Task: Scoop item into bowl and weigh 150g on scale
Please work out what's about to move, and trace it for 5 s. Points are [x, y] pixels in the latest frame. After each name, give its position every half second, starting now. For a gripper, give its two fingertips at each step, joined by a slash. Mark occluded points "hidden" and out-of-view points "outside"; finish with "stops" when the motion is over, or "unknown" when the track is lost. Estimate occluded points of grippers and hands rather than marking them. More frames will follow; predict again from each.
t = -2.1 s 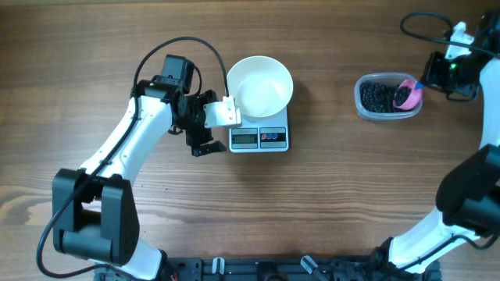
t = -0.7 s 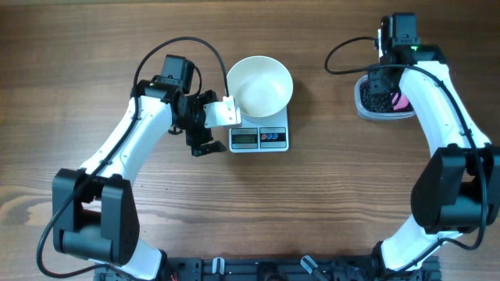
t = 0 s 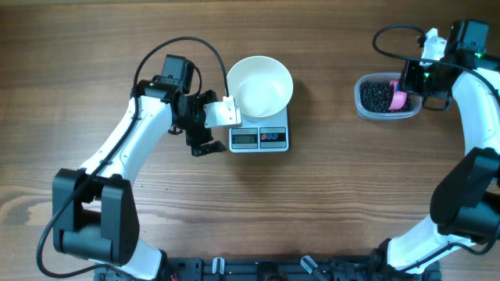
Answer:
pink scoop with blue handle: [398, 94] [394, 96] [394, 94] [394, 94] [392, 94] [391, 94] [391, 94] [391, 94] [397, 95] [403, 94] [408, 91]
robot's right gripper: [400, 82]/[400, 83] [391, 81]/[392, 81] [397, 82]/[398, 82] [400, 83]/[400, 83] [397, 82]/[398, 83] [397, 82]/[397, 83] [398, 82]/[398, 83] [394, 81]/[395, 81] [405, 86]/[406, 86] [421, 87]/[421, 88] [433, 86]/[433, 87]

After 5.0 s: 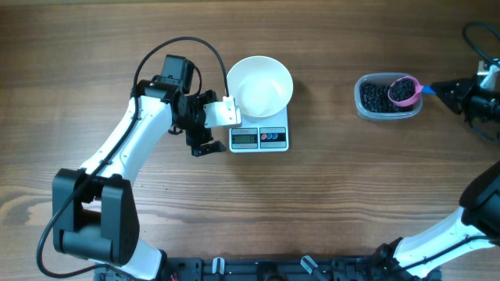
pink scoop with blue handle: [408, 91] [407, 85] [405, 77] [380, 74] [323, 72] [291, 68] [264, 69] [270, 74] [271, 70] [273, 65] [275, 60]
robot's right gripper: [433, 86]/[433, 87] [433, 83]/[433, 84] [432, 77]/[432, 77] [404, 71]/[404, 71] [347, 64]/[347, 64] [312, 57]/[312, 57] [285, 57]/[285, 57] [287, 64]/[287, 63] [287, 62]/[288, 62] [289, 58]/[289, 58] [291, 54]/[292, 54]

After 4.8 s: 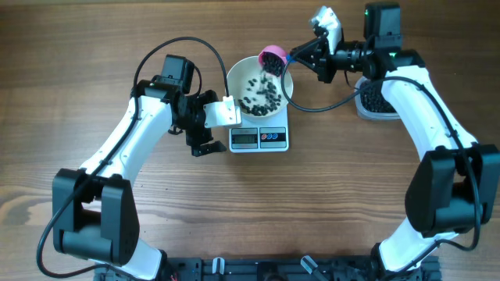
pink scoop with blue handle: [275, 60] [275, 59] [274, 59] [273, 63] [271, 60] [283, 46] [353, 45] [403, 75] [400, 94] [391, 94] [388, 94]
robot's right gripper: [292, 54]/[292, 54] [291, 55]/[291, 54] [291, 55]/[291, 54] [288, 64]/[288, 64] [287, 65]/[287, 64] [297, 30]/[298, 30] [381, 41]/[381, 41] [428, 69]/[429, 69] [414, 81]/[414, 82] [392, 81]/[393, 82] [388, 81]/[389, 82]

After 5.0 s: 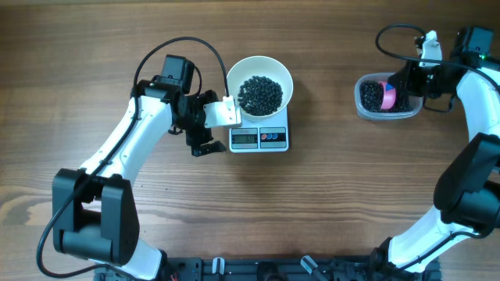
pink scoop with blue handle: [388, 94] [387, 94] [386, 95] [385, 94] [384, 94] [384, 94] [387, 94] [398, 94] [396, 85] [387, 77] [317, 69]
robot's right gripper: [388, 81]/[389, 82] [388, 82]/[388, 82] [386, 84]/[386, 84] [388, 81]/[388, 81] [393, 78]/[393, 78] [392, 82]/[392, 82] [396, 82]/[396, 82] [417, 83]/[417, 84] [420, 78]/[421, 79] [411, 70]/[411, 70] [339, 57]/[339, 57]

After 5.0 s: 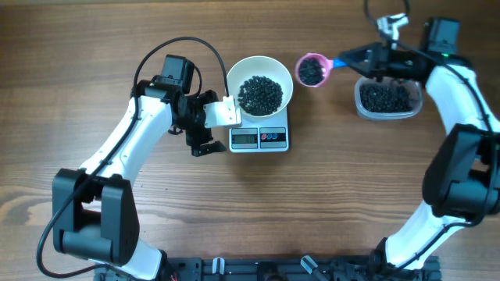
pink scoop with blue handle: [317, 69] [277, 66] [269, 66] [266, 67] [264, 60] [259, 52] [260, 50] [260, 52] [259, 57] stops
robot's right gripper: [339, 57]/[339, 57] [297, 51]/[297, 51] [288, 51]/[288, 51] [284, 54]/[284, 54] [276, 51]/[277, 50] [266, 49]/[267, 48] [267, 48]/[267, 48] [267, 50]/[267, 49] [267, 54]/[267, 53] [266, 56]/[266, 55] [267, 59]/[267, 58]

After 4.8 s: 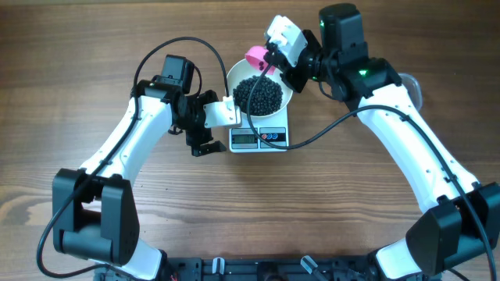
pink scoop with blue handle: [260, 59] [261, 61] [263, 58] [260, 66] [258, 73] [274, 63] [294, 48] [365, 60] [401, 88] [398, 94] [391, 94]
robot's right gripper: [267, 57]/[267, 57] [267, 59]/[267, 58] [268, 55]/[269, 54] [265, 64]/[265, 63] [263, 72]/[264, 71] [264, 75]/[264, 75] [291, 41]/[291, 40] [390, 47]/[391, 47] [410, 72]/[411, 72] [398, 80]/[399, 80] [396, 77]/[396, 77]

